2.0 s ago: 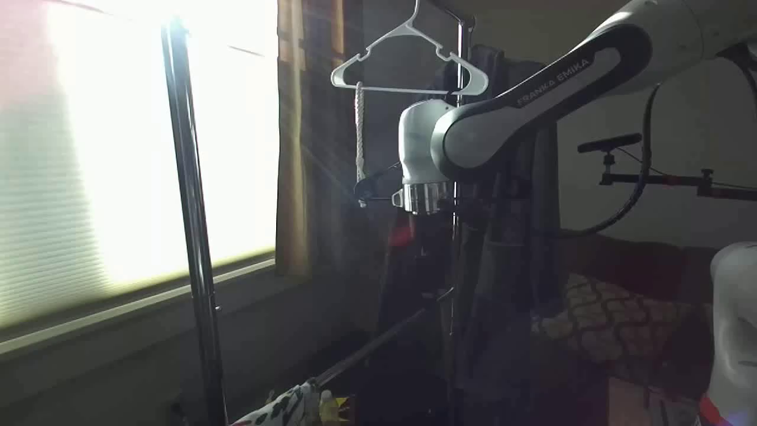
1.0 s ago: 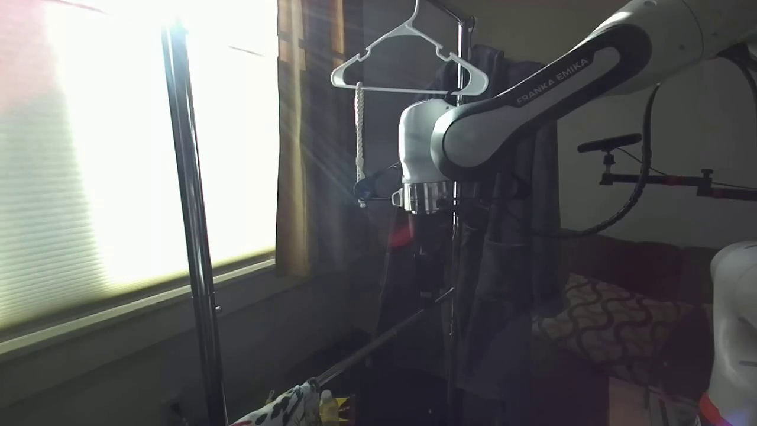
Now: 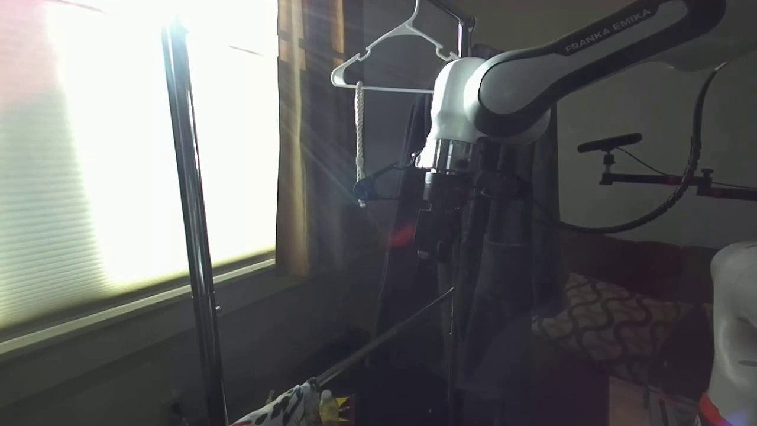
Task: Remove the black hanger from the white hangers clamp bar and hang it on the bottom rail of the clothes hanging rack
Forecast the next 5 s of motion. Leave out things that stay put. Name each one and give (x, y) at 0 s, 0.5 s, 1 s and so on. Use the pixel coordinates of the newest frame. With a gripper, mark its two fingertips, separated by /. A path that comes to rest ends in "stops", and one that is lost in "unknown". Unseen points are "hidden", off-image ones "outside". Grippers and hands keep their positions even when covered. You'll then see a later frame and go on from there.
black hanger: (444, 166) (444, 166) (444, 166) (444, 166) (444, 166) (444, 166) (444, 166) (444, 166) (448, 163) (451, 160) (455, 152)
white hanger: (409, 59) (409, 59) (409, 59) (409, 59) (409, 59) (409, 59) (409, 59) (410, 59) (414, 59) (418, 59) (427, 55)
white rope: (360, 143) (360, 143) (360, 143) (360, 143) (360, 143) (360, 143) (360, 143) (360, 143) (364, 145) (368, 148) (378, 155)
gripper: (441, 265)/(424, 275) (442, 265)/(425, 275) (452, 261)/(436, 271) (507, 230)/(496, 235) (541, 188)/(535, 185) (541, 169)/(531, 166) (530, 150)/(524, 154) (517, 166)/(518, 173) (510, 190)/(513, 194) (517, 190)/(518, 190) (525, 178)/(526, 178)

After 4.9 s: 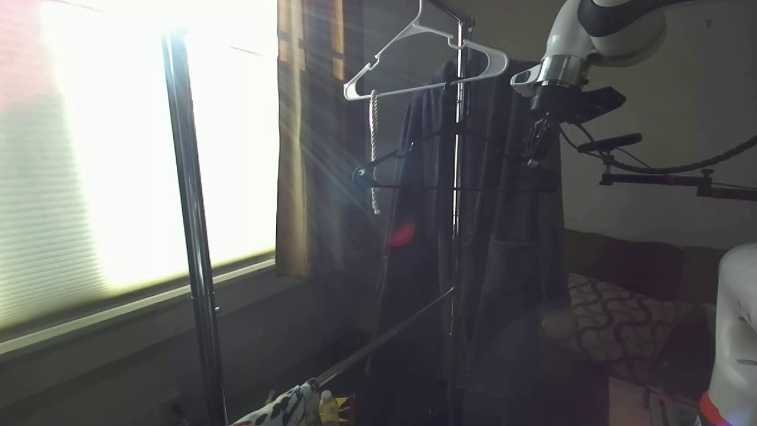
black hanger: (454, 156) (457, 128) (463, 117) (476, 133) (489, 172) (502, 217) (531, 268) (511, 311) (488, 323) (477, 321) (471, 324)
white hanger: (423, 58) (443, 44) (436, 50) (445, 43) (445, 42) (443, 44) (434, 53) (439, 50) (440, 49) (440, 46) (438, 42)
white rope: (374, 151) (394, 169) (374, 164) (399, 164) (397, 164) (387, 163) (376, 161) (381, 165) (380, 165) (385, 165) (390, 162)
gripper: (525, 180)/(525, 180) (526, 158)/(527, 158) (528, 149)/(529, 149) (536, 155)/(536, 155) (564, 196)/(565, 196) (570, 216)/(570, 216) (598, 250)/(599, 251) (567, 296)/(567, 297) (534, 313)/(533, 313) (515, 310)/(514, 310) (520, 320)/(519, 321)

